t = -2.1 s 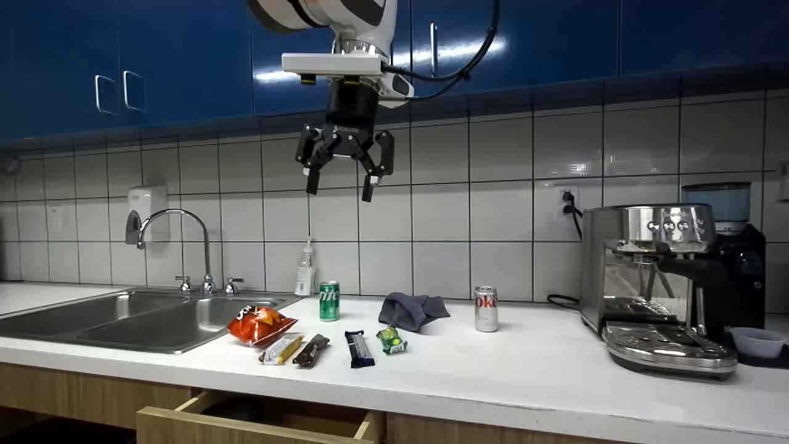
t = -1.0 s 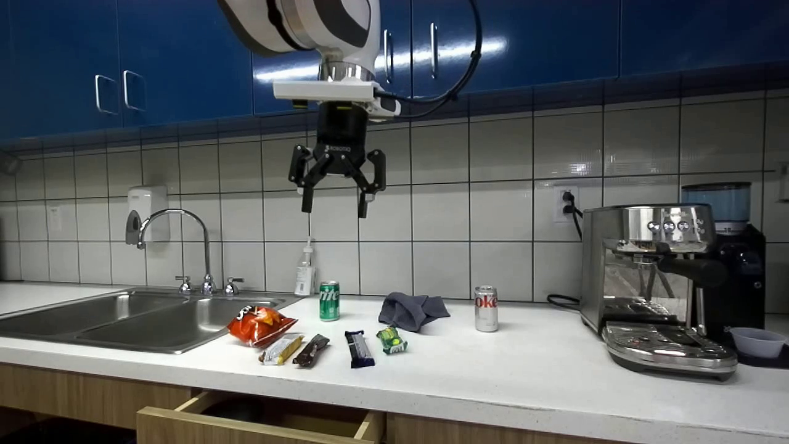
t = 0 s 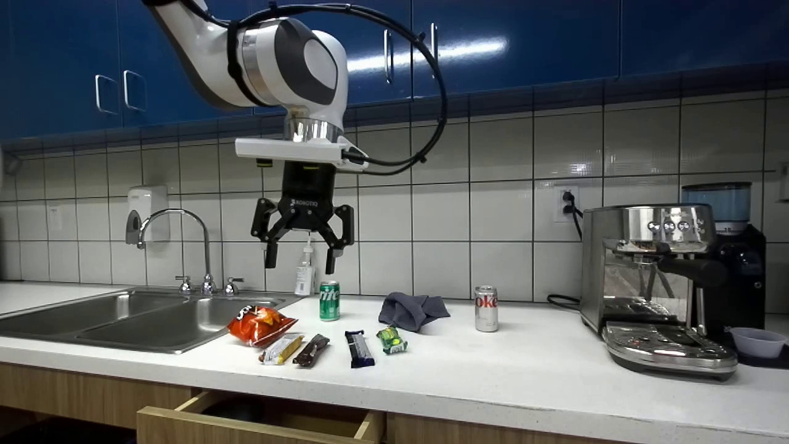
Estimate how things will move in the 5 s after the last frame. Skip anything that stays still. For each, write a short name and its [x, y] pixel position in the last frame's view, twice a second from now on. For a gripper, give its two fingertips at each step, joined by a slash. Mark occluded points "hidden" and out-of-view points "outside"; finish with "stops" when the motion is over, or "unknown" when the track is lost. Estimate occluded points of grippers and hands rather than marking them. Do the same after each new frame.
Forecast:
gripper: [329, 275]/[273, 270] [321, 304]/[265, 301] [323, 336]/[268, 335] [317, 366]/[265, 363] [314, 384]/[264, 381] [315, 400]/[266, 396] [314, 414]/[266, 410] [311, 428]/[263, 423] [310, 431]/[262, 426] [310, 431]/[262, 427] [305, 441]/[255, 437]

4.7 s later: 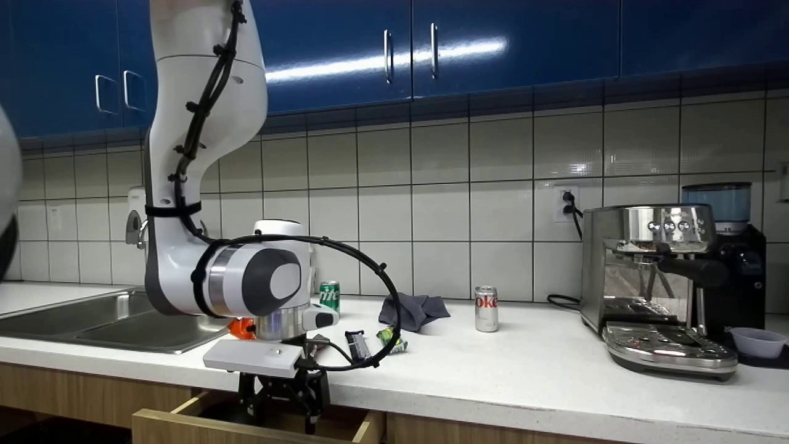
wooden drawer: [261, 422] [255, 425] [247, 428] stops
gripper: [309, 434]/[260, 429] outside outside outside outside outside outside outside outside [307, 401]/[243, 398] [320, 369]/[257, 370]

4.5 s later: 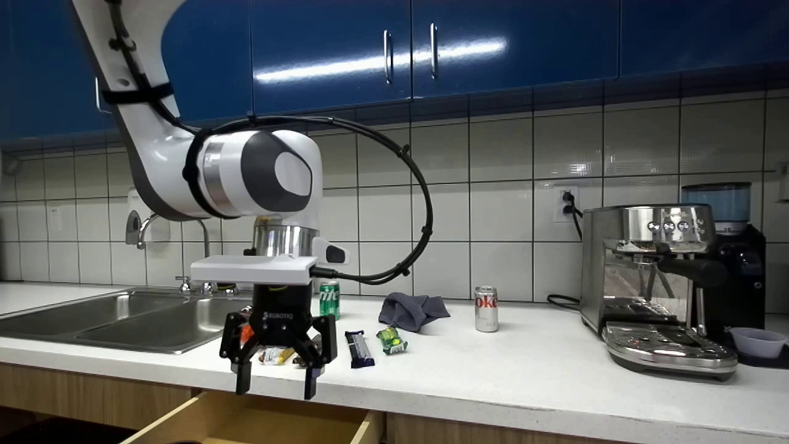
brown snack bar: [312, 350] [312, 350] [312, 350] [312, 350] [312, 350] [312, 350] [312, 350] [313, 349] [312, 348] [303, 352] [285, 371]
gripper: [308, 397]/[245, 395] [320, 367]/[258, 368] [326, 347]/[270, 349] [327, 347]/[278, 349] [332, 347]/[289, 349] [336, 347]/[295, 348] [330, 349]/[304, 350] [320, 351]/[312, 351] [318, 350]/[310, 350] [311, 357]/[303, 357] [294, 376]/[285, 376]

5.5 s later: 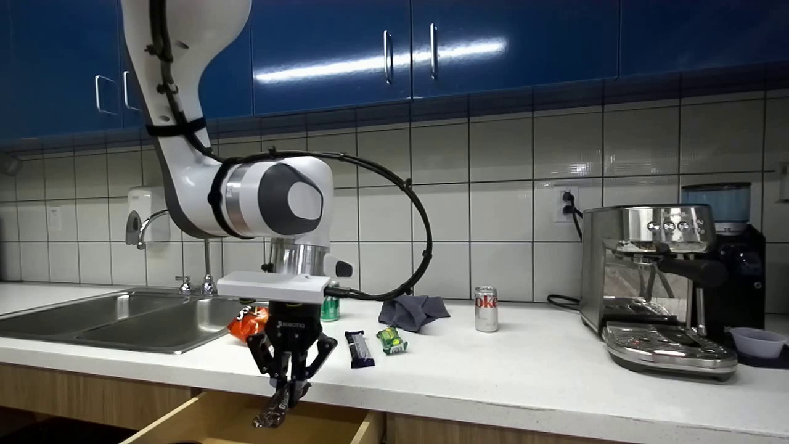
brown snack bar: [281, 402] [296, 421] [307, 439] hidden hidden hidden hidden hidden hidden hidden hidden
gripper: [292, 406]/[282, 405] [307, 429]/[297, 428] outside outside [337, 436]/[289, 430] [344, 401]/[288, 399] [358, 368]/[303, 372] [366, 345]/[317, 351] [372, 343]/[327, 350] [377, 348]/[335, 355] [377, 347]/[337, 354]

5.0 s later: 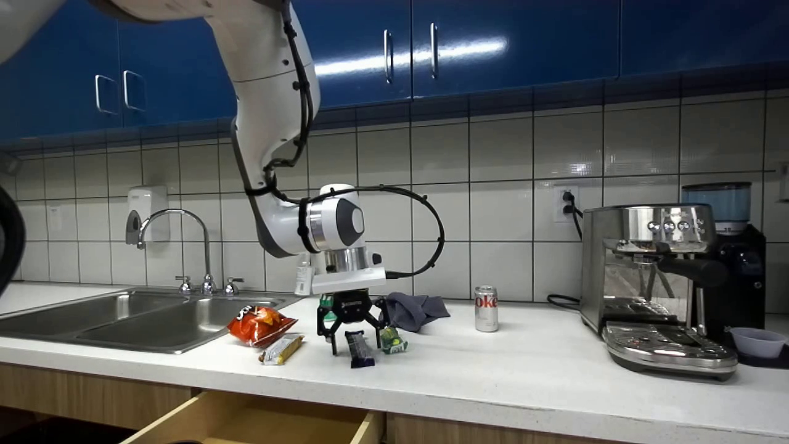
dark blue snack bar: [359, 349] [359, 349] [357, 347] [355, 343] [338, 354] [309, 373] [297, 390] [288, 405] [280, 421] hidden hidden
gripper: [377, 347]/[337, 354] [367, 349]/[346, 353] [363, 348]/[350, 350] [363, 344]/[350, 346] [348, 355]/[332, 357] [322, 375]/[304, 376] [294, 399]/[273, 400] [289, 413]/[269, 413] [294, 424]/[275, 423] [302, 433]/[284, 431] [317, 428]/[277, 424]

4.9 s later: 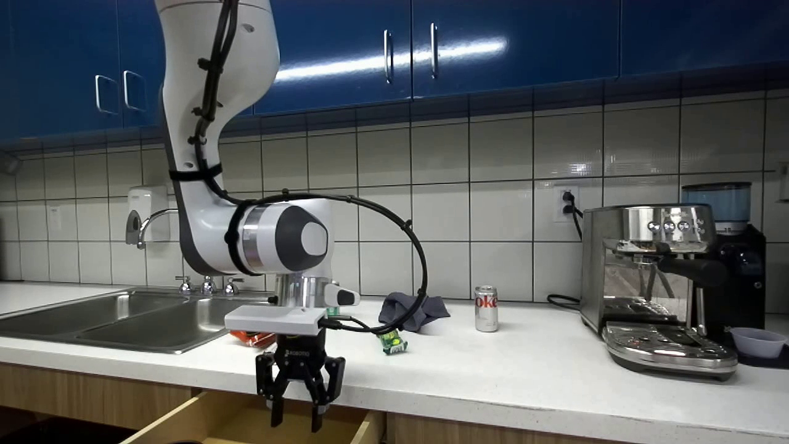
gripper: [315, 429]/[279, 426] [326, 412]/[276, 406] [335, 384]/[286, 378] [356, 355]/[308, 353] [380, 338]/[333, 342] [406, 330]/[362, 336] [415, 329]/[374, 338] [410, 329]/[372, 338] [411, 335]/[374, 343] [403, 341]/[379, 346] [400, 340]/[385, 344]

